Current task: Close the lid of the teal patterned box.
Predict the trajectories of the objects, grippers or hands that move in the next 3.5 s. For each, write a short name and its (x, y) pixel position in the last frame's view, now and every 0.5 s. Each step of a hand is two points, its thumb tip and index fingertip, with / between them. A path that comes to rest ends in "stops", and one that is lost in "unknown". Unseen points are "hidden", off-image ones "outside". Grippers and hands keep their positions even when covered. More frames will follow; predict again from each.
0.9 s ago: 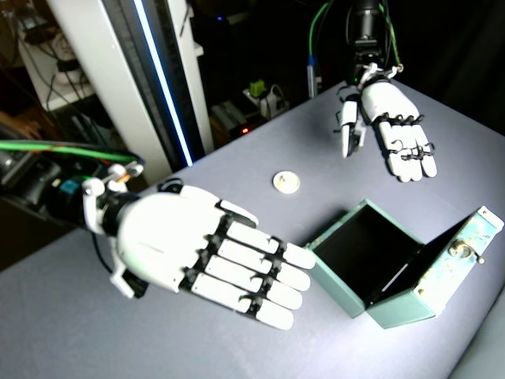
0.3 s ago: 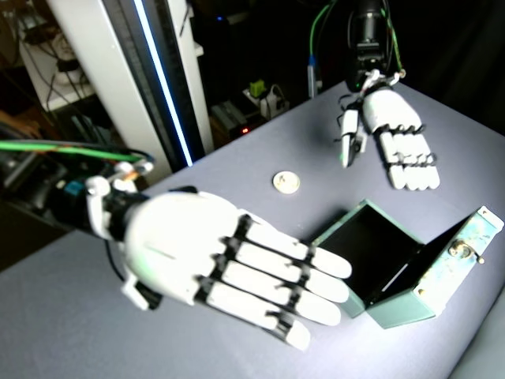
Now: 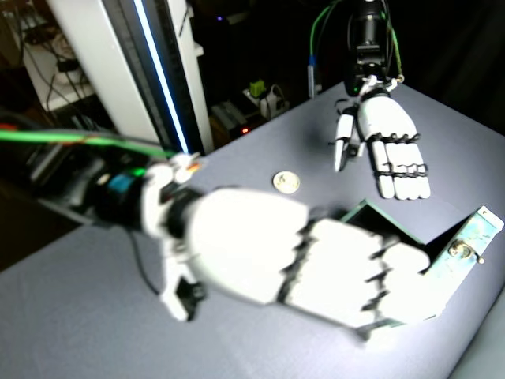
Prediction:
teal patterned box lid: (436, 270) (436, 270) (436, 270) (420, 261) (404, 253) (389, 246) (381, 246) (373, 247)
left robot hand: (345, 236)/(427, 262) (406, 261)/(503, 299) (398, 272)/(485, 318) (374, 262)/(442, 301) (350, 251)/(400, 284) (324, 238)/(360, 268) (290, 218)/(332, 255) (256, 198)/(305, 242)
right robot hand: (337, 170)/(387, 197) (327, 181)/(372, 212) (327, 182)/(374, 215) (329, 180)/(374, 213) (330, 179)/(375, 211) (329, 174)/(373, 206) (322, 158)/(367, 187) (316, 142)/(360, 167)

